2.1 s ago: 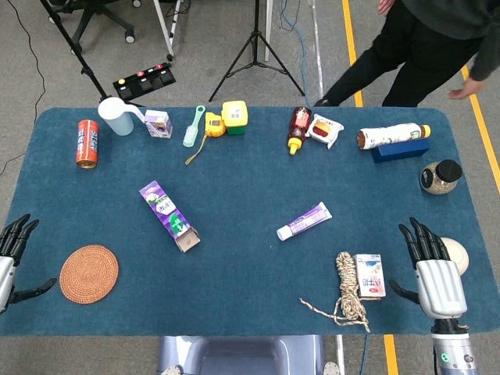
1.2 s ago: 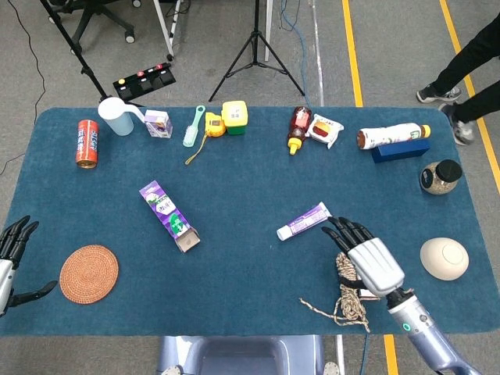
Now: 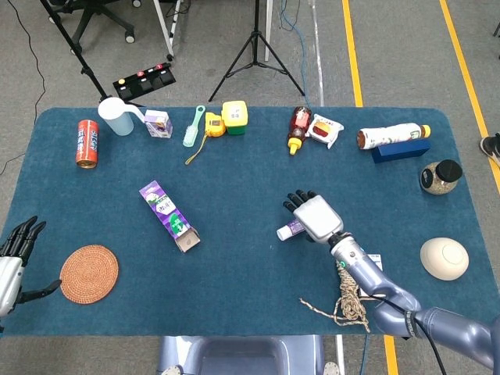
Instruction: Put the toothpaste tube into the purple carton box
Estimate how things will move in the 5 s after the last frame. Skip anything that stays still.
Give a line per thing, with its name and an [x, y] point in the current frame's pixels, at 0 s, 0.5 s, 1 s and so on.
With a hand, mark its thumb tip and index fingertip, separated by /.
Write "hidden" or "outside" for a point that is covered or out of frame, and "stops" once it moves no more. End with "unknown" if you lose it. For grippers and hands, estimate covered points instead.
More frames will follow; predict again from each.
purple and white toothpaste tube: [305, 221] [305, 221] [303, 220] [299, 218] [306, 214] [316, 219] [334, 224] [344, 218] [354, 214] [362, 208] [365, 209]
left robot hand: [61, 281]/[45, 222] [63, 280]/[49, 222] [65, 280]/[50, 222] [65, 280]/[51, 222] [70, 280]/[58, 221] [77, 277]/[71, 218] [95, 265]/[105, 208] [122, 250]/[147, 203] [137, 232]/[177, 205] [153, 225]/[193, 202] [159, 220]/[197, 198]
right robot hand: [307, 237]/[284, 203] [310, 232]/[289, 201] [309, 229]/[290, 203] [306, 227]/[291, 204] [312, 223]/[300, 199] [321, 228]/[315, 202] [339, 234]/[336, 206] [348, 229]/[348, 201] [357, 226]/[359, 197] [364, 220]/[367, 191] [367, 220]/[370, 191]

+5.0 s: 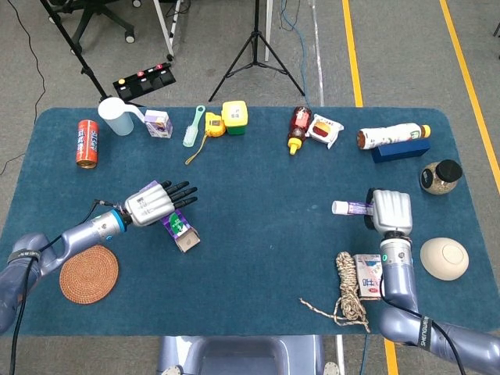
purple and white toothpaste tube: [365, 209] [367, 209] [368, 209] [364, 210] [351, 213] [335, 213] [316, 215] [307, 219] stops
purple toothpaste carton: [170, 216] [170, 216] [170, 217] [180, 222] [194, 211] [214, 208] [229, 214] [237, 213] [240, 214] [242, 215] [247, 220]
left robot hand: [159, 220]/[197, 198] [160, 220]/[197, 198] [162, 223]/[183, 208] [168, 230]/[191, 209] [182, 221]/[204, 196] [201, 221]/[223, 192] [218, 225]/[239, 196] [226, 225]/[247, 195] [231, 227]/[250, 196] [233, 228]/[248, 197] [237, 233]/[251, 200]
right robot hand: [367, 220]/[370, 191] [370, 221]/[373, 192] [370, 222]/[374, 193] [367, 223]/[370, 193] [355, 225]/[356, 194] [341, 225]/[340, 194] [321, 227]/[319, 195] [313, 230]/[310, 199] [313, 231]/[310, 199] [310, 231]/[307, 200] [308, 231]/[305, 199]

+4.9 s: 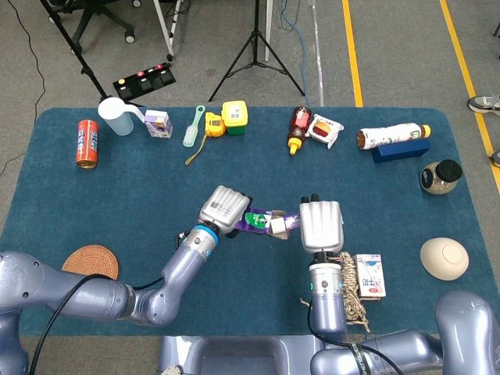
purple and white toothpaste tube: [305, 220] [309, 217] [311, 216] [311, 216] [309, 216] [305, 217] [296, 218] [287, 219] hidden hidden hidden
purple toothpaste carton: [247, 220] [248, 220] [248, 219] [249, 219] [253, 220] [256, 219] [260, 218] [262, 217] [262, 218] [255, 213] [237, 209]
left robot hand: [237, 233]/[251, 200] [239, 233]/[251, 201] [240, 233]/[251, 200] [241, 233]/[252, 200] [244, 234]/[255, 200] [247, 233]/[258, 200] [251, 232]/[262, 198] [255, 232]/[265, 198] [255, 232]/[265, 198] [251, 228]/[261, 195] [230, 222]/[243, 190]
right robot hand: [308, 231]/[305, 199] [307, 230]/[305, 198] [305, 229]/[305, 198] [302, 229]/[302, 198] [299, 229]/[299, 198] [295, 230]/[295, 199] [286, 232]/[286, 202] [278, 233]/[277, 199] [279, 229]/[273, 180] [302, 219]/[294, 159] [347, 207]/[337, 153]

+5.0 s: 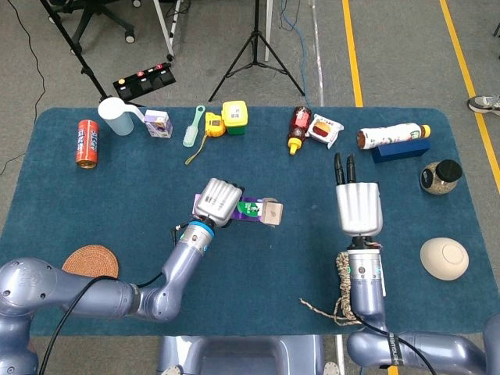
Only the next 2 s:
purple toothpaste carton: [237, 209] [247, 213] stops
left robot hand: [230, 222]/[243, 190] [231, 219]/[249, 180] [230, 218]/[248, 170] [161, 209]/[172, 151] [85, 258]/[76, 198]
right robot hand: [347, 207]/[337, 153] [371, 209]/[362, 159] [374, 210]/[366, 157] [370, 214]/[368, 161] [385, 233]/[388, 180]

